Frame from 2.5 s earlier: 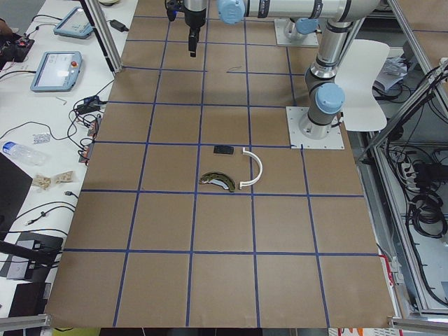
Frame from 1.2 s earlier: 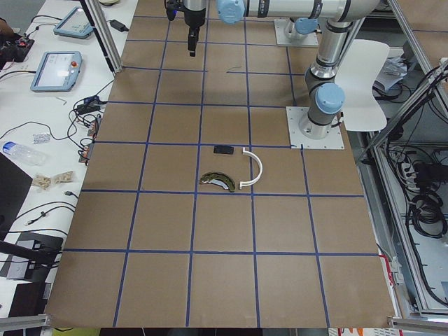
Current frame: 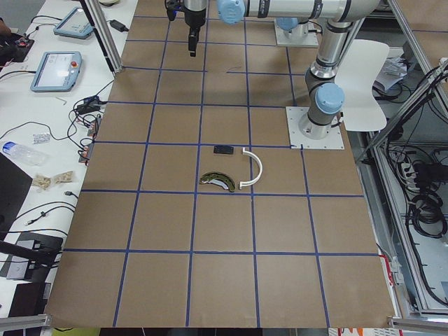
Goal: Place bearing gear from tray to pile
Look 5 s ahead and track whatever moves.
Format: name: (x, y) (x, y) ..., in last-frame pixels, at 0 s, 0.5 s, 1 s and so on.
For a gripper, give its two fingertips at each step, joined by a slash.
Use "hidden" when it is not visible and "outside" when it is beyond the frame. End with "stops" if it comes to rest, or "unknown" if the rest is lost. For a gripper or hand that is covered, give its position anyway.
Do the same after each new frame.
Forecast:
robot's right gripper: outside outside outside outside outside outside outside outside outside outside (196, 25)/(196, 22)

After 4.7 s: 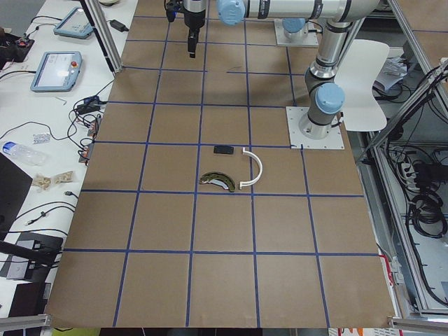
small black bearing gear: hidden hidden (210, 57) (214, 75) stops
robot's left gripper: (193, 58)/(196, 43) (193, 58)/(196, 44) (193, 59)/(196, 44) (193, 59)/(196, 44) (200, 67)/(202, 53) (207, 69)/(208, 56) (213, 77)/(214, 66) (216, 82)/(218, 71) (217, 85)/(219, 74) (217, 82)/(217, 79) (213, 79)/(214, 76)
robot's right gripper: (197, 6)/(197, 4) (198, 34)/(198, 32) (212, 62)/(213, 60) (215, 75)/(216, 72) (207, 69)/(208, 61) (198, 37)/(198, 29) (198, 8)/outside outside outside outside outside

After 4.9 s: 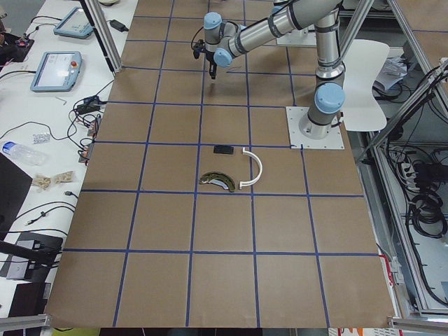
small black bearing gear: (214, 78) (216, 85) (218, 105) (219, 133) (221, 155) stops
robot's left gripper: (214, 80)/(214, 76) (216, 84)/(217, 80) (221, 111)/(222, 108) (220, 150)/(221, 146) (221, 157)/(223, 153) (219, 160)/(224, 147) (215, 143)/(220, 129) (210, 109)/(212, 96) (206, 75)/(206, 63) (210, 62)/(209, 51) (210, 61)/(209, 50)
robot's right gripper: outside outside outside outside outside outside outside outside (207, 5)/(205, 3) (204, 30)/(203, 28) (215, 53)/(214, 51)

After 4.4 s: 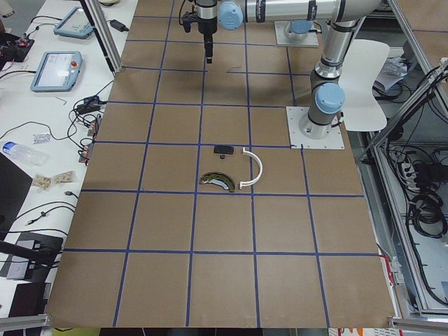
small black bearing gear: hidden hidden (221, 69) (220, 74) (220, 80) (220, 80) (220, 80) (220, 80) (220, 80) (220, 80) (215, 76)
robot's left gripper: (209, 64)/(208, 52) (210, 61)/(209, 50) (207, 57)/(208, 44) (208, 59)/(209, 45) (209, 61)/(210, 47) (211, 65)/(210, 53) (212, 77)/(211, 66) (216, 83)/(215, 72) (218, 85)/(219, 75) (218, 84)/(218, 79) (217, 83)/(218, 80)
robot's right gripper: (204, 23)/(202, 22) (212, 49)/(211, 47) (221, 65)/(221, 63) (221, 75)/(221, 71) (205, 52)/(205, 43) (197, 11)/(196, 2) outside outside outside outside outside

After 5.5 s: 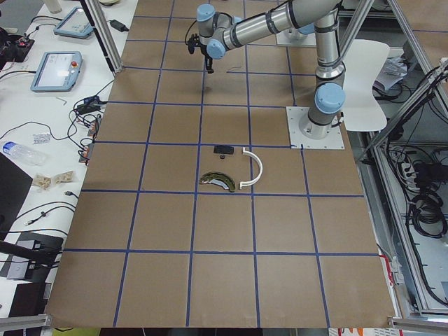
small black bearing gear: (211, 71) (208, 77) (206, 85) (207, 129) (215, 149) (222, 168) (224, 172) stops
robot's left gripper: (210, 74)/(210, 71) (203, 66)/(204, 63) (204, 88)/(205, 84) (206, 131)/(207, 127) (217, 159)/(218, 155) (220, 162)/(221, 156) (218, 165)/(222, 148) (214, 156)/(218, 139) (200, 108)/(202, 93) (198, 70)/(199, 57) (202, 65)/(202, 52)

